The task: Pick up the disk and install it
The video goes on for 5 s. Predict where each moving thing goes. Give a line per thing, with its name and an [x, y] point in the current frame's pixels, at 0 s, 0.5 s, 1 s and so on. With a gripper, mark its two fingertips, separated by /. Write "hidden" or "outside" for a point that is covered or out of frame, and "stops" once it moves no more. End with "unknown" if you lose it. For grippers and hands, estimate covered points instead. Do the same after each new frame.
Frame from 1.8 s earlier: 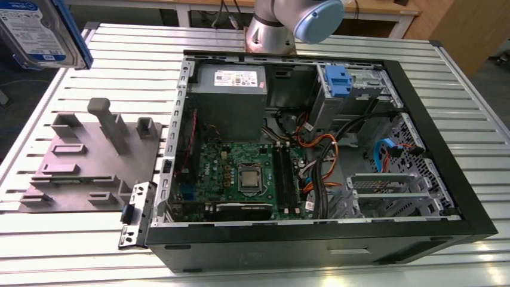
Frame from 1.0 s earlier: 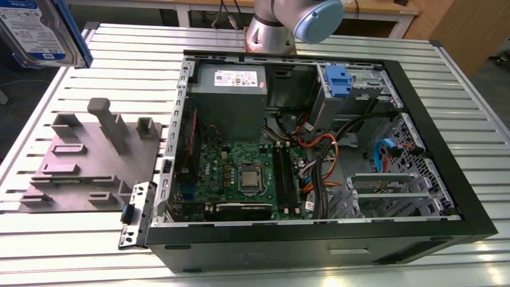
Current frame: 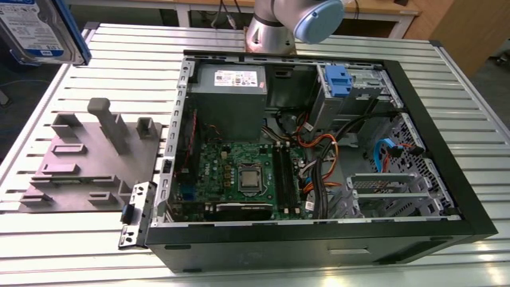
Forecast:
hard disk in blue caddy: [36, 24] [34, 21] [33, 18] [31, 16] [31, 16] [32, 16] [34, 16] [38, 16] [40, 16] stops

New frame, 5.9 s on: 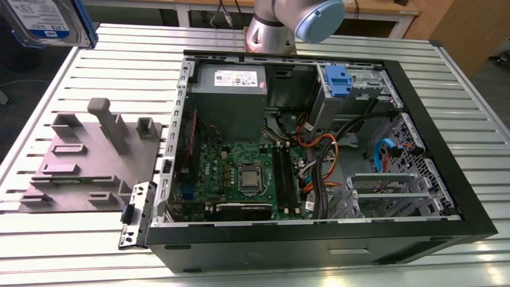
hard disk in blue caddy: [45, 16] [50, 16] [55, 16] [60, 16] [68, 16] [75, 16] [82, 17] [89, 17] [96, 17] [103, 17] [111, 17]

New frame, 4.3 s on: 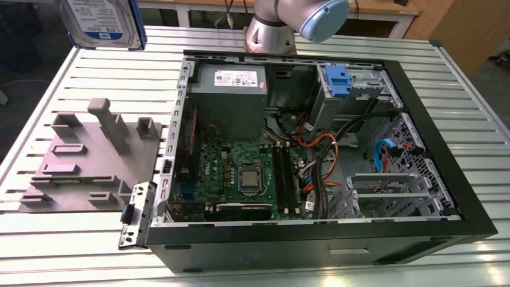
hard disk in blue caddy: [100, 17] [108, 17] [115, 17] [122, 17] [129, 17] [136, 17] [143, 18] [148, 18] [154, 18] [165, 18] [174, 18]

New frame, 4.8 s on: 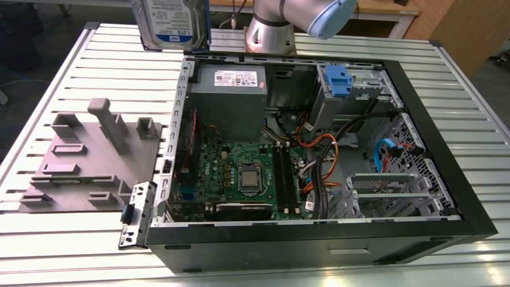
hard disk in blue caddy: [171, 18] [178, 18] [183, 18] [187, 18] [190, 18] [196, 18] [201, 18] [206, 18] [211, 18] [219, 18] [228, 18]

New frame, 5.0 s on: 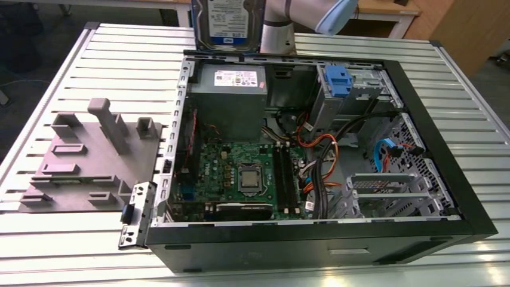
hard disk in blue caddy: [228, 18] [238, 18] [245, 19] [250, 19] [251, 19] [252, 19] [252, 20] [253, 22] [253, 25] [254, 28] [254, 31]
gripper: outside outside outside outside outside outside outside outside outside outside outside/[262, 5]

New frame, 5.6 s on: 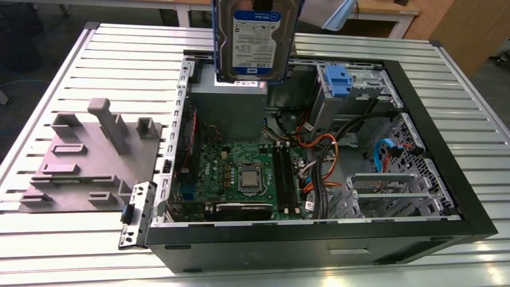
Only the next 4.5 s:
hard disk in blue caddy: [255, 34] [256, 38] [257, 42] [257, 47] [257, 52] [257, 57] [258, 63] [259, 69] [259, 75] [260, 80]
gripper: outside/[262, 10] [261, 4]/[263, 16] [262, 10]/[263, 22] [263, 16]/[264, 29] [263, 21]/[264, 34] [263, 25]/[265, 38] [264, 30]/[265, 43] [264, 36]/[266, 50] [265, 43]/[266, 58] [265, 51]/[267, 66]

